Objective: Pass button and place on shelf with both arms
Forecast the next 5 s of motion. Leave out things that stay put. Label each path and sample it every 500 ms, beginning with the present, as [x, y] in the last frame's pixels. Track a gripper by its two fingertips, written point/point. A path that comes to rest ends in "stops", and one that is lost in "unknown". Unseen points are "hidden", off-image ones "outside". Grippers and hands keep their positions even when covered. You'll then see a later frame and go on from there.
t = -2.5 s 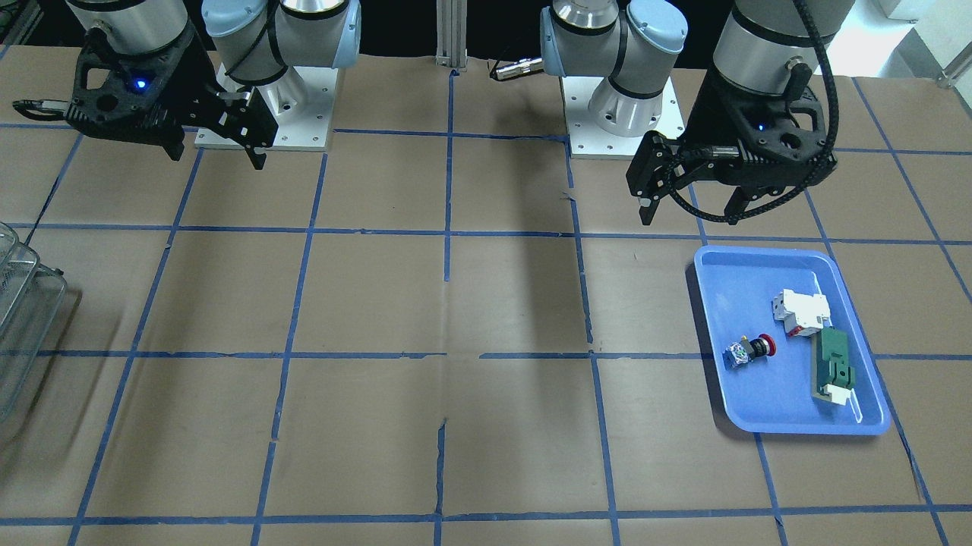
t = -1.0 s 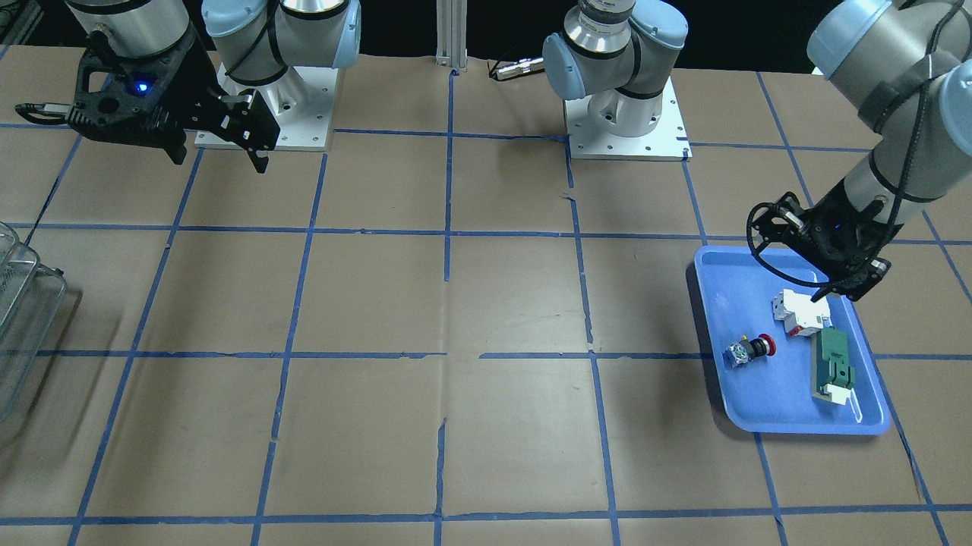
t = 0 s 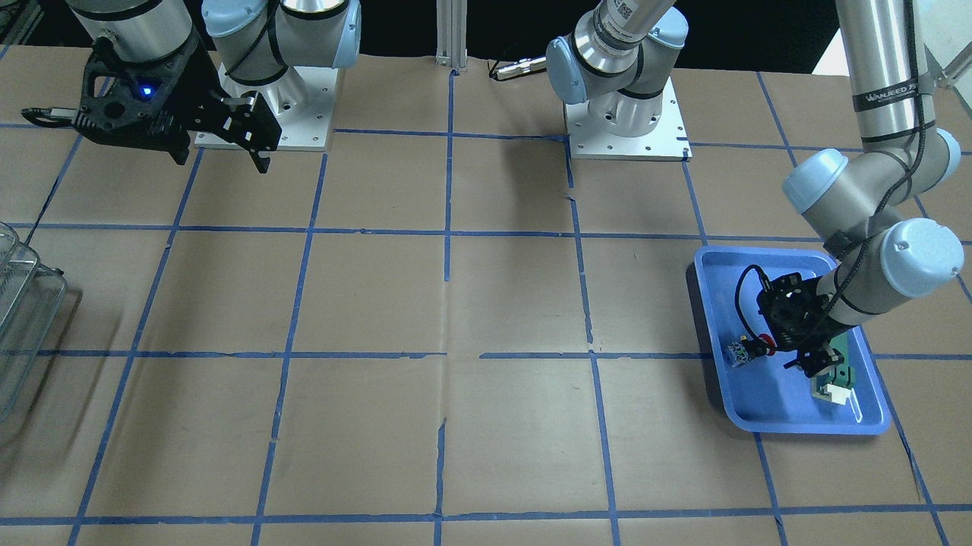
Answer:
red-capped push button: [750, 349] [750, 349] [752, 350] [755, 352] [682, 323] [609, 292] [535, 240] [478, 199] [454, 183] stops
robot's left gripper: [784, 364]/[760, 315] [774, 371]/[752, 322] [767, 372]/[748, 329] [769, 363]/[759, 341] [737, 349]/[731, 325] [631, 313]/[627, 287] [549, 262]/[549, 235] [495, 217]/[493, 191] [478, 205]/[477, 179] stops
robot's right gripper: [262, 168]/[188, 160] [257, 170]/[183, 161] [258, 188]/[191, 169] [259, 192]/[193, 173] [278, 197]/[220, 184] [285, 201]/[248, 201] [268, 199]/[258, 205] [268, 197]/[280, 209] [283, 197]/[296, 214] [296, 190]/[310, 215] [338, 181]/[343, 210]

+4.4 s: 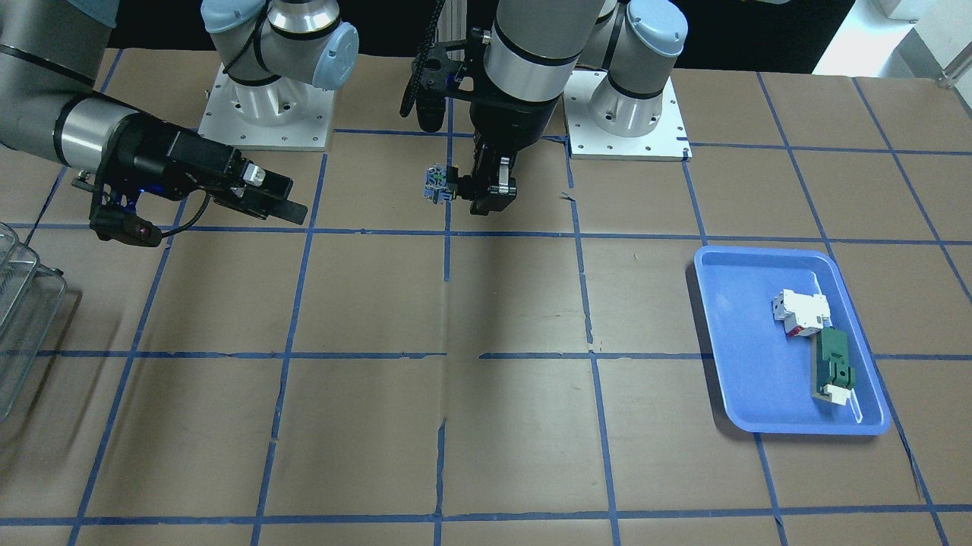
robot's right gripper: [290, 192]/[305, 215] [329, 183]/[336, 212] [370, 172]/[370, 202] [396, 172]/[392, 202] [413, 164]/[407, 196] [420, 159]/[417, 192] [422, 156]/[421, 196] [432, 160]/[430, 196] [441, 160]/[438, 190] [451, 158]/[447, 184] [452, 161]/[449, 184]

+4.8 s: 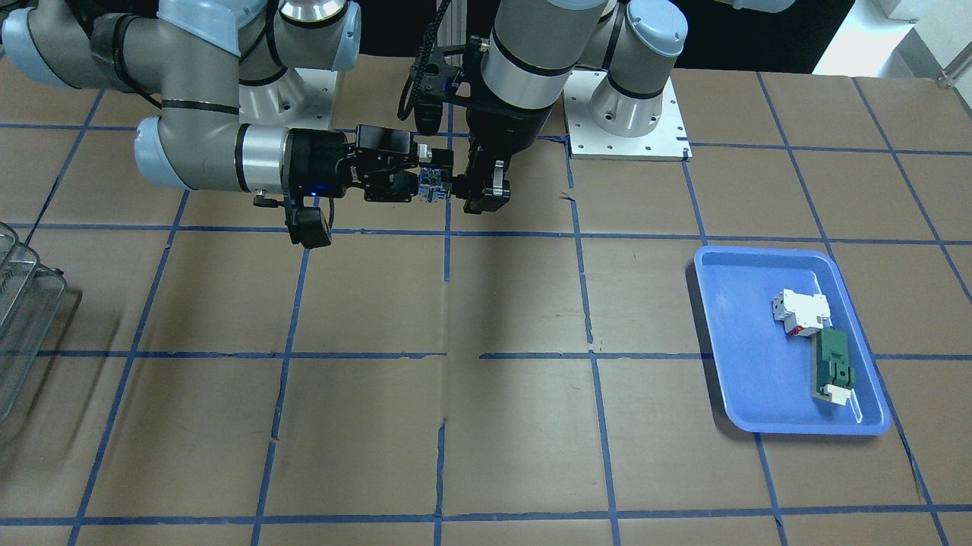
red-capped push button: [447, 185] [447, 184] [447, 184] [447, 184] [438, 190] [430, 196] [322, 214] [168, 226] [24, 237] hidden hidden
robot's left gripper: [471, 208]/[470, 181] [472, 204]/[471, 177] [472, 204]/[471, 177] [472, 204]/[471, 178] [475, 212]/[474, 170] [482, 218]/[480, 158] [530, 228]/[519, 168] [596, 246]/[570, 185] [654, 220]/[619, 161] [675, 177]/[629, 123] [694, 175]/[629, 137]
robot's right gripper: [452, 161]/[448, 184] [453, 161]/[450, 182] [456, 166]/[453, 178] [456, 166]/[454, 177] [455, 166]/[453, 178] [443, 174]/[441, 185] [351, 211]/[348, 221] [195, 229]/[186, 236] [19, 222]/[1, 223] outside outside

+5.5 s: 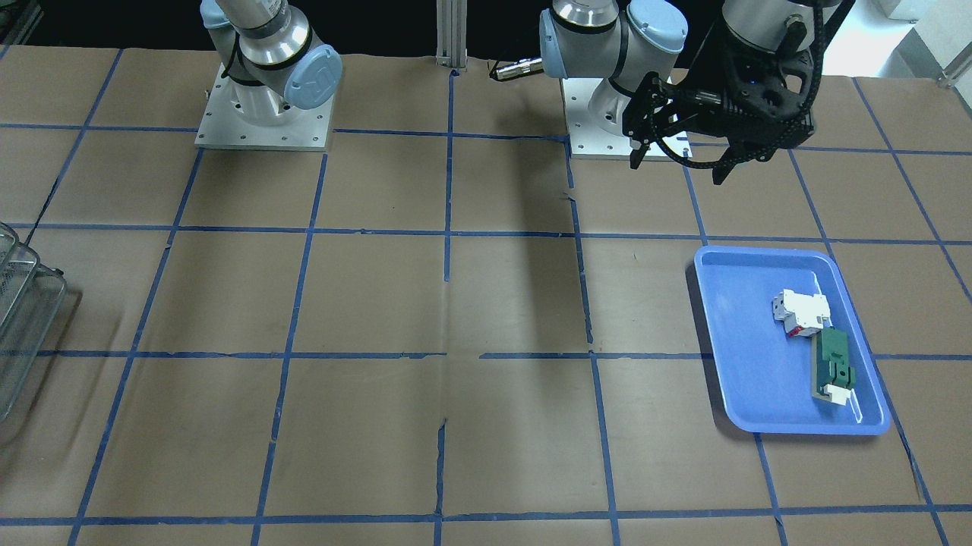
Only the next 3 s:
robot's left gripper: [709, 179]/[635, 165] [710, 167]/[640, 172] [705, 159]/[637, 166] [708, 158]/[640, 166] [717, 163]/[645, 168] stops
robot's right gripper: outside outside outside outside [92, 187]/[17, 175] [247, 163]/[178, 149] [281, 148]/[213, 136]

